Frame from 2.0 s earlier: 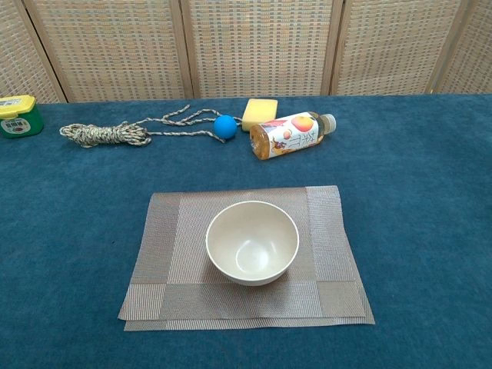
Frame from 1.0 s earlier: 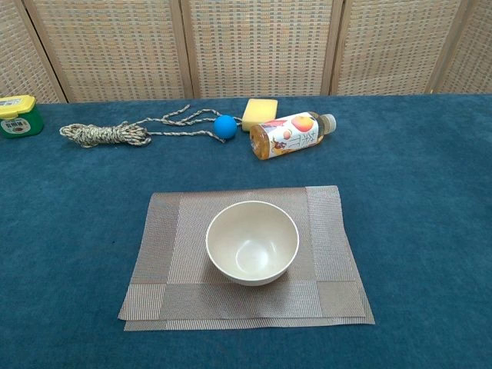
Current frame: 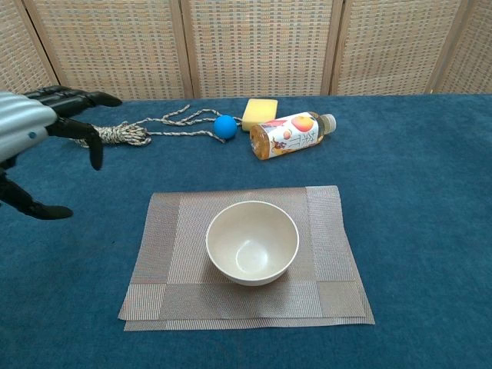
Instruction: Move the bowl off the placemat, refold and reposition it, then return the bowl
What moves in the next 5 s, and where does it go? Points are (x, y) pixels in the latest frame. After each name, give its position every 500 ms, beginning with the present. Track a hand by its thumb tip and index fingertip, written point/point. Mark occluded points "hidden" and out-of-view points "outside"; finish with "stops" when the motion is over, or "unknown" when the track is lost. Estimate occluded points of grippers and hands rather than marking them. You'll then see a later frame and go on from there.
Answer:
cream bowl: (252, 243) (252, 243) (252, 243) (254, 242) (252, 232) (206, 202) (101, 148) (22, 168) (15, 198) (11, 210) (11, 211)
left robot hand: (71, 213)/(97, 168) (144, 249)/(173, 209) (185, 265)/(219, 226) (212, 268)/(234, 245) (210, 247)/(217, 242) (168, 216)/(177, 204) (64, 163)/(71, 149) outside outside outside (0, 223)/(45, 161)

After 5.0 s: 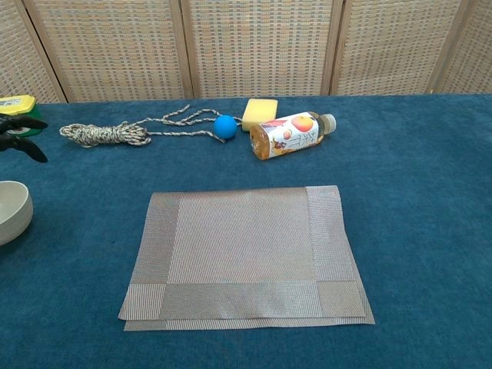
beige woven placemat: (246, 260) (246, 260) (246, 260) (246, 260) (249, 259) (251, 258) (253, 258) (254, 257) (253, 258) (248, 256) (244, 250)
left robot hand: (0, 223)/(45, 161) (75, 281)/(115, 230) (99, 310)/(141, 260) (118, 313)/(154, 269) (133, 304)/(163, 272) (138, 307)/(166, 278) (145, 306)/(170, 283) (152, 296)/(172, 285) (154, 289)/(162, 286) (138, 215)/(145, 213) (148, 147)/(155, 143)

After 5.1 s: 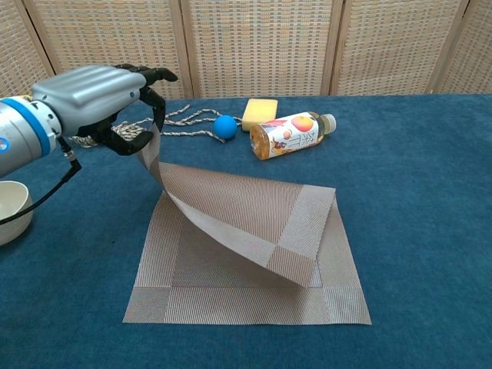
beige woven placemat: (244, 248) (242, 245) (243, 242) (244, 232) (244, 220) (245, 214) (245, 216) (245, 223) stops
left robot hand: (151, 135)/(158, 130) (165, 104)/(169, 99) (161, 106)/(165, 105) (164, 104)/(168, 102) (165, 101)/(168, 96) (161, 102)/(163, 94) (155, 109)/(157, 79) (144, 112)/(150, 54) outside outside outside

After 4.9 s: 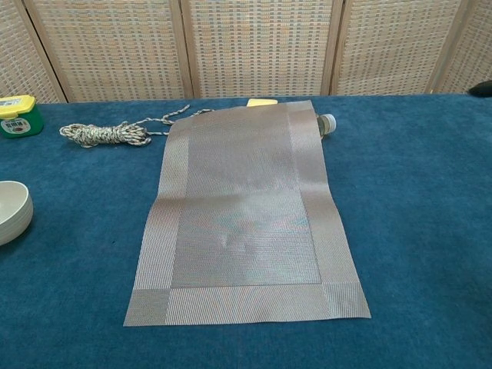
beige woven placemat: (245, 224) (245, 224) (245, 224) (245, 224) (245, 224) (243, 222) (237, 217) (235, 215) (236, 215) (255, 219) (314, 239)
right robot hand: (490, 208)/(470, 91) (393, 280)/(356, 160) (369, 313)/(331, 194) (355, 327)/(319, 214) (346, 329)/(314, 222) (338, 319)/(310, 221) (329, 282)/(305, 204) (327, 275)/(322, 246) (329, 275)/(334, 266) (358, 274)/(365, 266) (468, 266)/(475, 257)

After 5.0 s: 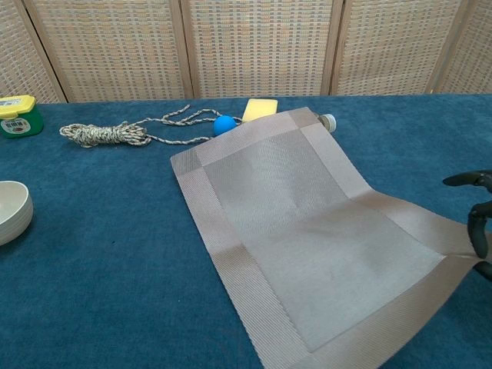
beige woven placemat: (318, 241) (373, 231) (387, 206) (385, 211) stops
left robot hand: outside outside outside outside outside (95, 173)/(147, 83) (167, 195)/(221, 123) (195, 211)/(249, 149) (212, 218)/(266, 161) (229, 207)/(278, 159) (246, 197)/(280, 168)

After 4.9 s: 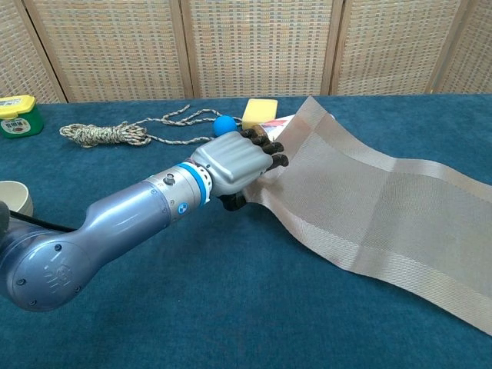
beige woven placemat: (388, 211) (381, 213) (367, 220) (349, 230) (310, 255) (300, 270) (291, 277) (287, 280) stops
left robot hand: (246, 198)/(286, 164) (246, 192)/(254, 184) (221, 187)/(229, 178) (193, 196)/(203, 185) (145, 246)/(161, 234) (130, 290)/(150, 277) (115, 312)/(140, 299) (92, 320)/(156, 258) (20, 265)/(84, 176) outside outside

